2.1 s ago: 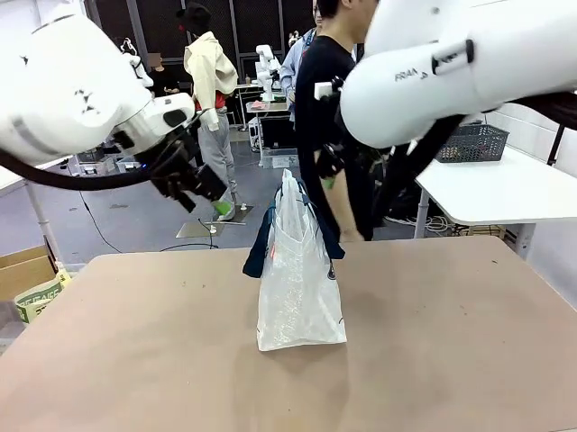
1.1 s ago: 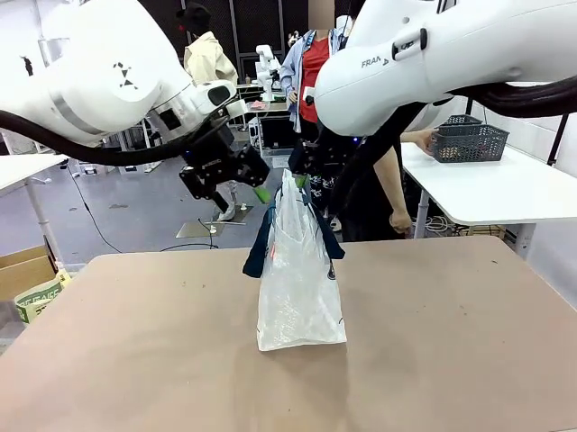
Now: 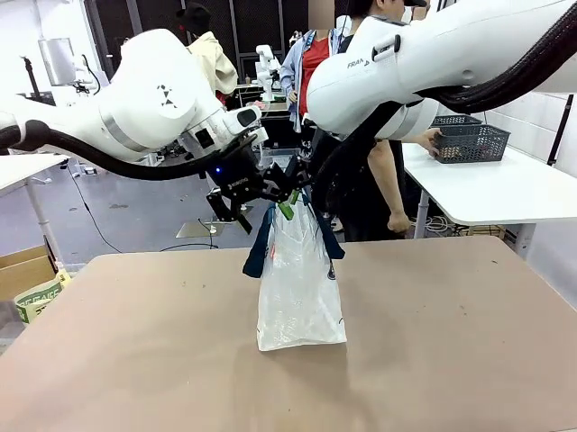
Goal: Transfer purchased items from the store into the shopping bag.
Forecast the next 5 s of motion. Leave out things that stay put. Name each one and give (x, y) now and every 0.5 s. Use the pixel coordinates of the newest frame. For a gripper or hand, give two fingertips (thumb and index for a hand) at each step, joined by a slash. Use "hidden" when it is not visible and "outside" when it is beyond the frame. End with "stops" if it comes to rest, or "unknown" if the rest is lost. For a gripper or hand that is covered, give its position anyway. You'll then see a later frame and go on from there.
dark gray plastic basket: (468, 143) (483, 135) (499, 134) (502, 150) (492, 178) (478, 220) (469, 263) (474, 277) stops
brown spiral notebook: hidden hidden hidden (491, 161) (482, 188) (464, 230) (451, 263) (453, 276) (453, 276) (461, 267) (493, 237)
yellow utility knife: hidden hidden hidden hidden hidden (490, 251) (481, 300) (487, 315) stops
thick white marker: hidden hidden hidden hidden hidden (497, 235) (493, 276) (499, 290) stops
yellow-handled tool: hidden hidden hidden hidden hidden (498, 245) (489, 291) (497, 304) stops
hand on the left: (408, 223)/(402, 232) (401, 225)/(394, 234) (383, 226)/(377, 235) (362, 227)/(358, 236) outside outside outside outside (415, 233)/(434, 241) (423, 257)/(440, 267) (435, 279)/(447, 286)
hand on the right: (441, 131)/(437, 154) (448, 124)/(446, 147) (458, 122)/(454, 143) (456, 131)/(449, 149) (447, 148)/(444, 163) (435, 175)/(447, 189) (428, 205)/(445, 220) (432, 211)/(448, 223) (447, 241)/(474, 250) (459, 260)/(488, 264) (493, 225)/(514, 218)
robot's left gripper: (291, 219)/(252, 232) (292, 225)/(257, 236) (281, 229)/(264, 234) (249, 227)/(249, 228) (232, 224)/(231, 224) (222, 231)/(222, 231) (220, 241)/(219, 241) stops
robot's right gripper: (330, 205)/(292, 202) (328, 207)/(293, 204) (318, 217)/(303, 216) (340, 214)/(339, 214) (355, 221)/(355, 221) (362, 214)/(362, 214) stops

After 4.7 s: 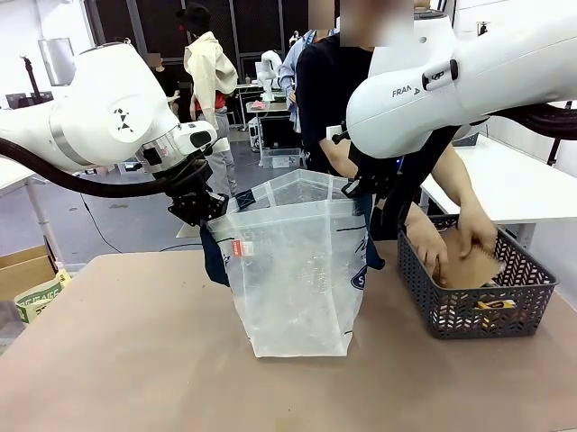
brown spiral notebook: (465, 261) (511, 221) (511, 224) (510, 226) (517, 216) (453, 183) (397, 162) (340, 142) (305, 146) (297, 179) (293, 230)
small black item: hidden (453, 280) (453, 281) (453, 282) (437, 212) (326, 129) (310, 206) (293, 283) (304, 330) stops
hand on the left: (429, 273)/(444, 284) (439, 283)/(449, 287) (440, 285)/(451, 287) (442, 286)/(453, 286) (431, 225)/(444, 222) (327, 119)/(327, 144) (310, 172)/(303, 193) (293, 226)/(279, 243) (287, 121)/(271, 152) (285, 140)/(274, 163) (287, 177)/(273, 193)
hand on the right: (463, 256)/(488, 256) (513, 204)/(531, 193) (514, 207)/(531, 197) (515, 210)/(532, 200) (530, 202)/(546, 200) (468, 182)/(487, 197) outside outside (340, 155)/(336, 172) (335, 131)/(338, 165) outside

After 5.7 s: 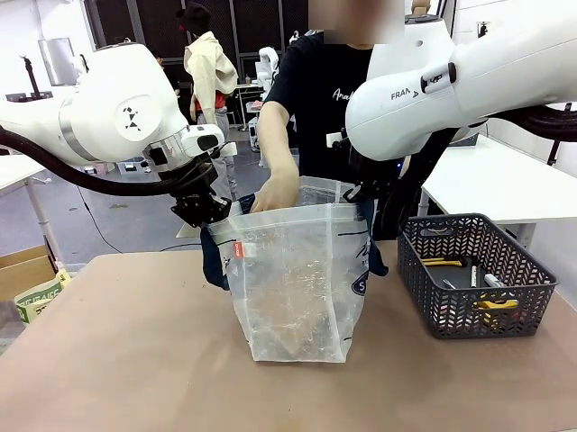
yellow utility knife: (487, 315) (487, 315) (487, 315) (483, 311) (477, 307) (440, 214) (304, 146) (281, 186) (285, 240) (318, 324) (325, 341)
black and white marker: (474, 275) (474, 275) hidden hidden hidden (462, 205) hidden hidden hidden hidden hidden
thick white marker: (499, 290) (499, 290) hidden hidden hidden (472, 198) hidden hidden hidden hidden hidden
hand on the left: (290, 224)/(270, 234) outside (460, 298)/(471, 305) (464, 296)/(465, 304) (465, 288)/(461, 297) (432, 210)/(430, 221) (308, 135)/(303, 152) (286, 167)/(275, 194) (283, 178)/(271, 195) (295, 147)/(286, 159) (393, 210)/(401, 210)
hand on the right: outside (448, 229)/(467, 243) (471, 277)/(488, 293) (474, 282)/(490, 295) (475, 276)/(492, 289) (482, 230)/(494, 245) outside (294, 178)/(299, 196) (292, 183)/(302, 198) (320, 126)/(322, 145) (427, 230)/(437, 240)

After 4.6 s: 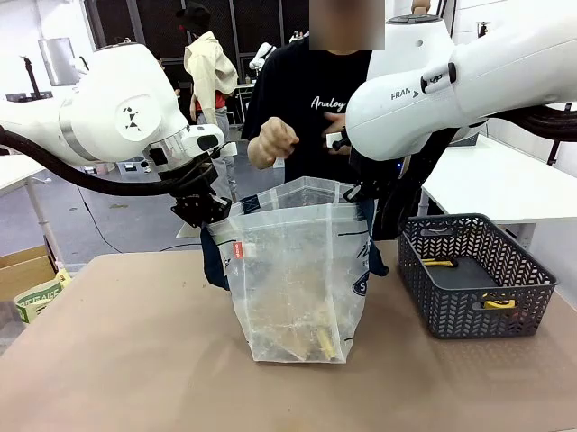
slim yellow and black cutter: (437, 263) (437, 263) hidden hidden hidden hidden (287, 139) (292, 203) (297, 292) (298, 311) (298, 311)
yellow-handled tool: (497, 304) (497, 304) (497, 304) (491, 301) (485, 298) (434, 241) (353, 147) (308, 227) (307, 315) (308, 330) (308, 330)
hand on the left: (298, 140)/(289, 151) (417, 228)/(429, 224) (436, 272)/(451, 270) (439, 273)/(452, 270) (442, 273)/(452, 269) (395, 228)/(396, 230) (317, 151)/(302, 165) (300, 155)/(282, 190) (303, 144)/(305, 165) outside outside
hand on the right: (325, 115)/(325, 135) (453, 258)/(464, 266) (452, 256)/(468, 268) (452, 268)/(474, 283) (453, 281)/(480, 297) (410, 239)/(432, 254) (337, 160)/(349, 172) (313, 152)/(301, 174) outside outside outside

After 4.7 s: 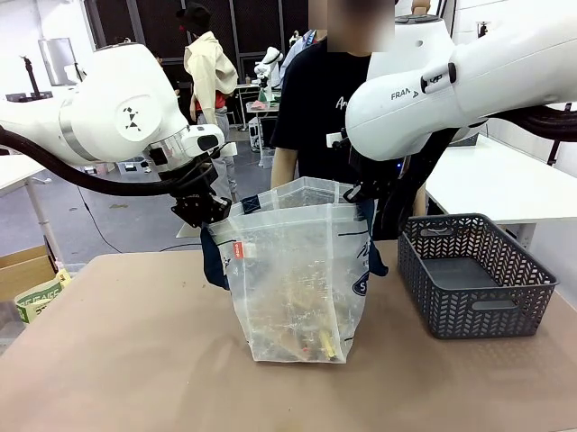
dark gray plastic basket: (474, 277) (474, 277) (471, 270) (468, 263) (465, 257) (469, 201) (476, 166) (491, 164) (506, 165) (510, 165) (511, 165)
hand on the left: outside outside outside outside outside outside (440, 156)/(447, 170) (462, 152)/(478, 163) (483, 153)/(501, 163) (468, 167)/(477, 176) (445, 184)/(442, 192)
hand on the right: outside outside outside outside (435, 197)/(445, 214) outside outside outside (456, 165)/(468, 176) outside outside
robot's left gripper: (220, 243)/(220, 243) (220, 243)/(220, 243) (220, 243)/(220, 243) (220, 243)/(220, 243) (220, 243)/(220, 243) (221, 242)/(220, 242) (235, 232)/(235, 232) (256, 223)/(256, 223) (257, 223)/(257, 223) (266, 220)/(266, 220) (268, 220)/(267, 220)
robot's right gripper: (366, 224)/(366, 224) (366, 224)/(366, 224) (366, 224)/(366, 224) (366, 224)/(366, 224) (366, 224)/(366, 224) (366, 225)/(366, 225) (347, 224)/(347, 224) (330, 221)/(330, 221) (330, 220)/(329, 220) (320, 218)/(320, 218) (319, 218)/(319, 218)

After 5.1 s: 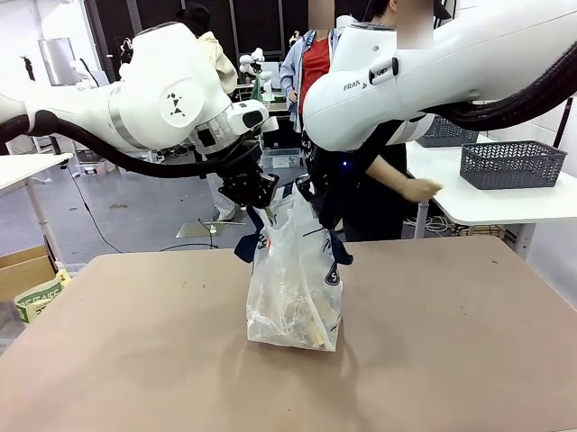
dark gray plastic basket: (447, 131) (447, 131) (447, 131) (447, 131) (447, 131) (451, 139) (460, 146) (478, 147) stops
hand on the left: (441, 187)/(435, 195) (416, 213)/(409, 222) (390, 239)/(383, 249) (396, 235)/(389, 244) (397, 235)/(390, 244) (393, 235)/(387, 244) stops
hand on the right: outside outside outside outside outside outside (451, 136)/(448, 145) (466, 137)/(461, 146) outside outside outside
robot's left gripper: (270, 220)/(269, 220) (287, 214)/(286, 214) (290, 215)/(289, 215) (291, 217)/(290, 217) (297, 218)/(287, 218) (308, 218)/(284, 221) (308, 211)/(277, 217) (311, 207)/(280, 213) (314, 203)/(284, 210) (319, 211)/(287, 216) (312, 219)/(279, 220)
robot's right gripper: (318, 219)/(317, 219) (310, 217)/(309, 217) (307, 215)/(306, 215) (306, 213)/(305, 213) (304, 213)/(304, 213) (304, 213)/(304, 213) (304, 214)/(304, 214) (304, 214)/(304, 214) (302, 214)/(302, 214) stops

